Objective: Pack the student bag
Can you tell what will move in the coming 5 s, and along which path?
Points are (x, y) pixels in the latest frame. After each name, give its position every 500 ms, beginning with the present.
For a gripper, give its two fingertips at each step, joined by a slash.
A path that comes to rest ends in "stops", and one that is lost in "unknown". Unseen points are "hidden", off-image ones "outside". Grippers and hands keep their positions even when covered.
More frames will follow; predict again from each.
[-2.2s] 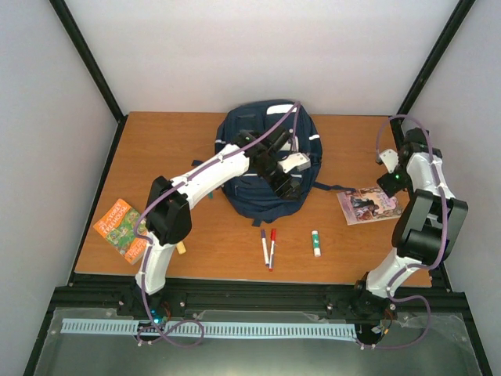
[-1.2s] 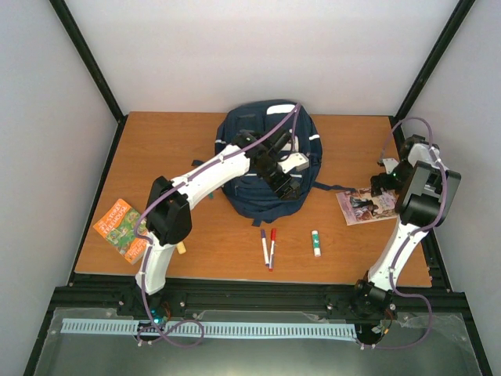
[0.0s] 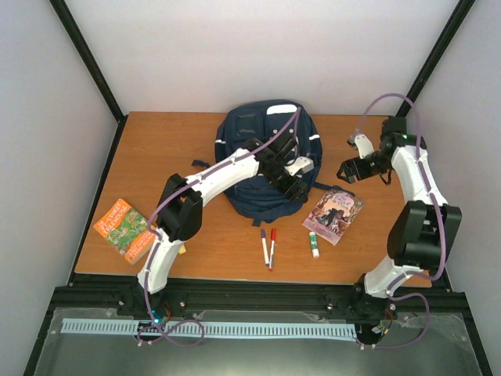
pink illustrated book: (333, 215) (333, 215) (333, 215) (332, 215) (332, 217) (334, 218) (335, 197) (303, 140) (287, 132) (278, 132) (277, 132)
green and white glue stick: (314, 244) (315, 244) (315, 244) (315, 244) (313, 245) (312, 246) (313, 245) (317, 244) (325, 241) (334, 239) (346, 236)
robot's left gripper: (293, 193)/(307, 202) (303, 204)/(316, 214) (302, 212)/(320, 222) (307, 211)/(326, 218) (318, 217)/(329, 218) (325, 221)/(325, 221) (318, 210)/(319, 210) (293, 150)/(294, 150) (265, 143)/(265, 143) (262, 144)/(262, 144) (260, 144)/(260, 144)
robot's right gripper: (338, 177)/(357, 170) (344, 196)/(363, 205) (346, 206)/(354, 211) (346, 215)/(350, 218) (346, 216)/(350, 218) (348, 215)/(353, 218) (366, 168)/(388, 170) (368, 133)/(392, 128) (310, 147)/(319, 140) (290, 141)/(294, 136) (295, 147)/(294, 142)

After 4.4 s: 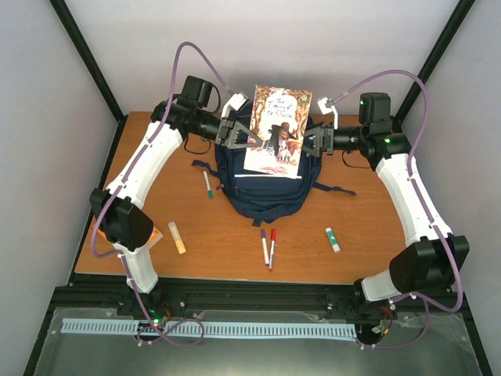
pink illustrated book: (278, 132) (277, 132) (276, 133) (276, 135) (276, 137) (275, 140) (273, 140) (261, 136) (250, 132) (241, 129) (240, 128)
green and white glue stick: (333, 240) (344, 236) (355, 233) (368, 230) (380, 226) (392, 222) (393, 221) (357, 223) (321, 225) (297, 230) (291, 234)
robot's left gripper: (262, 144)/(262, 144) (260, 144)/(260, 144) (260, 145)/(260, 145) (260, 145)/(260, 145) (260, 148)/(260, 148) (260, 148)/(260, 148) (260, 151)/(260, 151) (260, 151)/(260, 151) (251, 150)/(252, 150) (229, 141)/(229, 141) (228, 141)/(228, 141)
robot's right gripper: (290, 141)/(295, 136) (295, 148)/(294, 143) (295, 141)/(292, 138) (310, 140)/(309, 138) (362, 185)/(380, 184) (376, 219)/(396, 217) (383, 221)/(403, 221) (388, 220)/(394, 221) (325, 212)/(328, 210) (290, 231)/(292, 228) (285, 235)/(288, 231)

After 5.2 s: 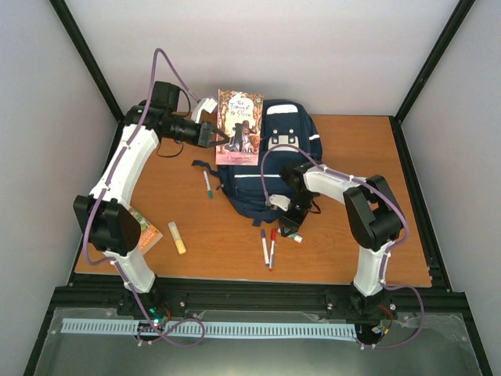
pink illustrated book: (240, 128) (247, 114) (247, 112) (249, 116) (249, 114) (251, 113) (325, 122) (347, 173) (350, 181) (349, 183) (347, 184)
robot's left gripper: (228, 140)/(228, 140) (235, 128)/(235, 128) (236, 127)/(236, 127) (237, 129)/(237, 129) (237, 128)/(237, 128) (236, 130)/(237, 130) (241, 145)/(246, 153) (272, 185)/(275, 197) (285, 197)/(288, 208) (287, 193)/(289, 201) (288, 193)/(288, 193)
robot's right gripper: (283, 236)/(288, 228) (288, 148)/(300, 133) (269, 128)/(271, 126) (267, 125)/(264, 127) (266, 121)/(266, 123) (267, 118)/(267, 118) (343, 126)/(344, 126) (357, 183)/(358, 183) (358, 184)/(359, 184) (356, 188)/(357, 188) (355, 188)/(356, 188)

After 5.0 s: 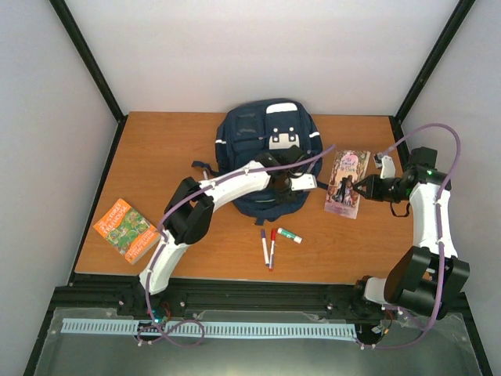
pink illustrated book: (347, 184) (319, 189) (294, 192) (280, 185) (272, 178) (268, 179) (262, 182) (261, 184) (260, 186) stops
robot's left gripper: (289, 192)/(289, 192) (289, 163)/(289, 164) (286, 151)/(286, 152) (283, 147)/(283, 147) (280, 145)/(280, 145) (273, 149)/(273, 149) (272, 155)/(273, 156) (271, 157)/(271, 157) (272, 160)/(273, 161) (273, 164)/(273, 164) (272, 165)/(273, 165)
robot's right gripper: (355, 188)/(355, 188) (341, 193)/(341, 193) (309, 194)/(309, 194) (291, 186)/(292, 186) (282, 173)/(284, 176) (289, 179)/(299, 181) (284, 205)/(292, 193) (275, 202)/(281, 185) (278, 209)/(279, 196) (273, 210)/(273, 196) (271, 212)/(269, 199)

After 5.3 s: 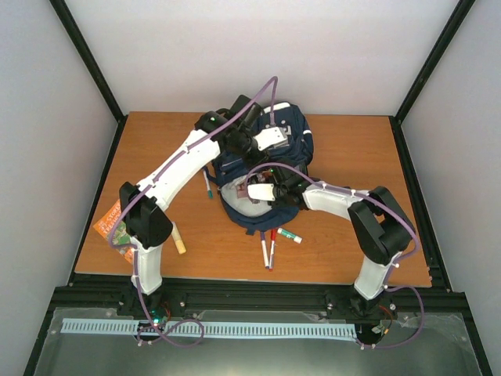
pink illustrated book: (255, 183) (252, 172) hidden hidden hidden hidden hidden hidden hidden hidden hidden
orange Treehouse book: (128, 231) (128, 231) (128, 231) (128, 231) (128, 231) (128, 231) (128, 230) (136, 221) (149, 217) (153, 215) (157, 215)
robot's left gripper: (271, 162)/(271, 163) (265, 156)/(266, 156) (264, 154)/(274, 170) (168, 146)/(196, 147) (126, 200)/(152, 186) (98, 231)/(121, 209) (102, 239)/(122, 217) (118, 214)/(133, 195) (137, 206)/(152, 191) (133, 210)/(150, 202) (139, 215)/(151, 206)
robot's right gripper: (268, 196)/(267, 185) (264, 184)/(265, 173) (280, 218)/(280, 201) (271, 212)/(280, 185) (236, 188)/(245, 170) (215, 205)/(223, 187) (215, 204)/(224, 186) (209, 195)/(219, 182) (188, 203)/(199, 196) (171, 210)/(184, 206) (170, 207)/(179, 206)

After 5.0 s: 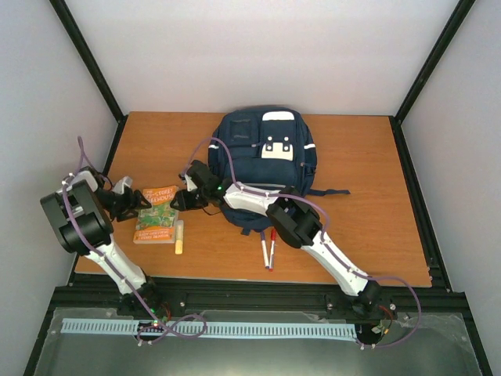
orange Treehouse book: (157, 215) (159, 215) (164, 209) (151, 182) (165, 138) (177, 112) (185, 107) (188, 113) (192, 112) (192, 112) (204, 114)
robot's left gripper: (139, 215)/(152, 206) (143, 218)/(155, 208) (154, 206)/(156, 201) (141, 181)/(144, 178) (147, 136)/(150, 134) (170, 103)/(171, 101) (174, 108)/(174, 106) (176, 110)/(176, 109) (181, 110)/(180, 108) (181, 108)/(180, 106) (179, 112)/(182, 108)
robot's right gripper: (171, 207)/(179, 206) (178, 206)/(179, 206) (179, 205)/(181, 205) (186, 195)/(194, 193) (211, 129)/(227, 113) (224, 123)/(243, 105) (209, 115)/(221, 103) (198, 126)/(210, 117) (196, 125)/(202, 118) (200, 117)/(202, 115) (216, 117)/(219, 115)

